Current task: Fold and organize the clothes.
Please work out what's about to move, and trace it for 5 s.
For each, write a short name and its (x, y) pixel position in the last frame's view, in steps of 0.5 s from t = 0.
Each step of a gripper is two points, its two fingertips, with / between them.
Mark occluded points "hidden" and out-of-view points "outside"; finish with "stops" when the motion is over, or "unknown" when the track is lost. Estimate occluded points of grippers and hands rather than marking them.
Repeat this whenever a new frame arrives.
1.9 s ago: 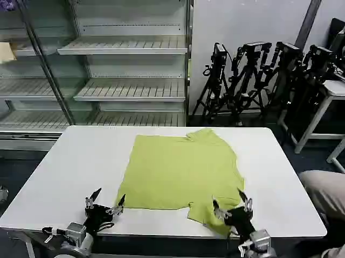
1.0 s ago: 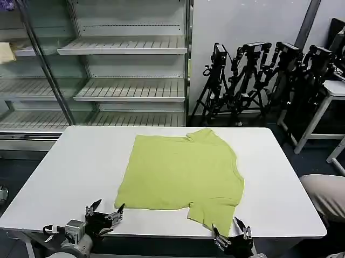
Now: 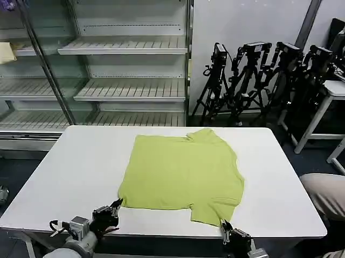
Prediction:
lime green T-shirt: (184, 175) (185, 169) (184, 165) (183, 161) (183, 160) (183, 160) (183, 160) (183, 160) (183, 161) (179, 171) (175, 182)
robot's left gripper: (122, 199)/(122, 199) (124, 181)/(124, 181) (127, 170)/(127, 170) (128, 166)/(129, 166) (129, 164)/(129, 164) (118, 162)/(135, 165) (117, 172)/(134, 174) (125, 176)/(126, 176) (128, 179)/(128, 179) (121, 188)/(122, 188) (108, 203)/(108, 204)
robot's right gripper: (222, 209)/(222, 209) (221, 181)/(221, 181) (220, 164)/(220, 164) (219, 161)/(219, 161) (217, 160)/(217, 160) (215, 163)/(232, 158) (225, 175)/(243, 170) (235, 182)/(235, 182) (234, 184)/(234, 184) (234, 194)/(234, 194) (234, 209)/(234, 209)

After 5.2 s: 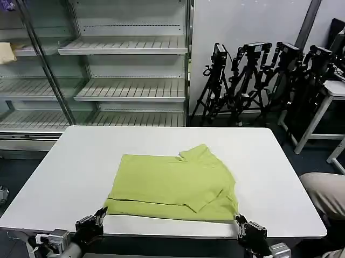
robot's left gripper: (97, 207)/(117, 209) (93, 191)/(114, 194) (110, 164)/(129, 167) (116, 154)/(132, 156) (112, 153)/(128, 155) (120, 154)/(124, 154) (123, 156)/(123, 156) (123, 155)/(124, 155) (123, 155)/(123, 155) (118, 160)/(118, 160) (117, 168)/(117, 168)
robot's right gripper: (222, 215)/(242, 208) (220, 193)/(241, 186) (205, 156)/(223, 152) (200, 142)/(216, 140) (199, 143)/(214, 142) (200, 146)/(210, 145) (203, 147)/(203, 147) (203, 148)/(203, 148) (208, 146)/(208, 146) (212, 153)/(212, 153) (216, 163)/(216, 163)

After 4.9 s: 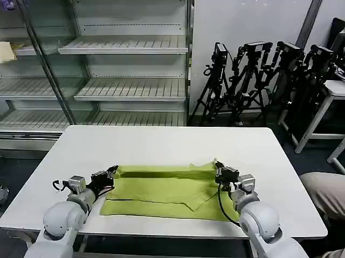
lime green T-shirt: (170, 192) (170, 195) (170, 196) (170, 196) (170, 196) (170, 196) (170, 196) (163, 196) (136, 194) (133, 192) (143, 193)
robot's left gripper: (117, 166)/(117, 166) (116, 173)/(116, 173) (115, 177)/(116, 178) (105, 177)/(122, 181) (106, 183)/(124, 184) (117, 189)/(117, 189) (121, 191)/(121, 191) (111, 187)/(111, 187) (63, 176)/(64, 176) (111, 170)/(111, 170) (151, 175)/(152, 175)
robot's right gripper: (215, 161)/(215, 161) (218, 171)/(218, 171) (221, 174)/(221, 174) (213, 180)/(232, 175) (220, 181)/(240, 177) (223, 182)/(242, 177) (224, 183)/(243, 179) (222, 183)/(242, 179) (222, 180)/(241, 176) (226, 181)/(246, 177) (230, 182)/(251, 179)

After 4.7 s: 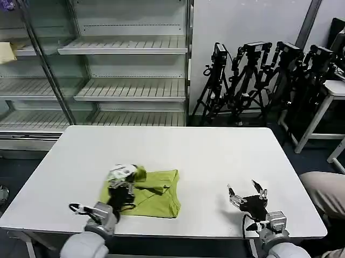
lime green T-shirt: (140, 192) (144, 193) (148, 193) (149, 193) (149, 193) (149, 193) (149, 193) (149, 193) (132, 192) (74, 185) (85, 182)
robot's left gripper: (134, 174)/(134, 174) (155, 172)/(156, 172) (165, 173)/(165, 173) (168, 174)/(178, 177) (165, 167)/(185, 172) (126, 172)/(146, 174) (123, 185)/(124, 185) (127, 189)/(128, 188) (120, 186)/(120, 186) (41, 169)/(41, 169) (96, 169)/(96, 169)

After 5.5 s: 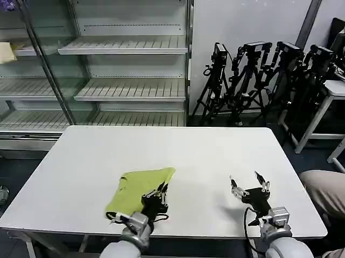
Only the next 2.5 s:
lime green T-shirt: (139, 192) (150, 194) (160, 197) stops
robot's left gripper: (166, 184)/(166, 185) (181, 178)/(201, 187) (148, 158)/(168, 165) (95, 155)/(115, 161) (92, 152)/(112, 160) (89, 151)/(111, 158)
robot's right gripper: (231, 174)/(251, 170) (232, 155)/(253, 151) (229, 146)/(250, 142) (223, 148)/(243, 143) (229, 147)/(250, 143) (228, 146)/(250, 142)

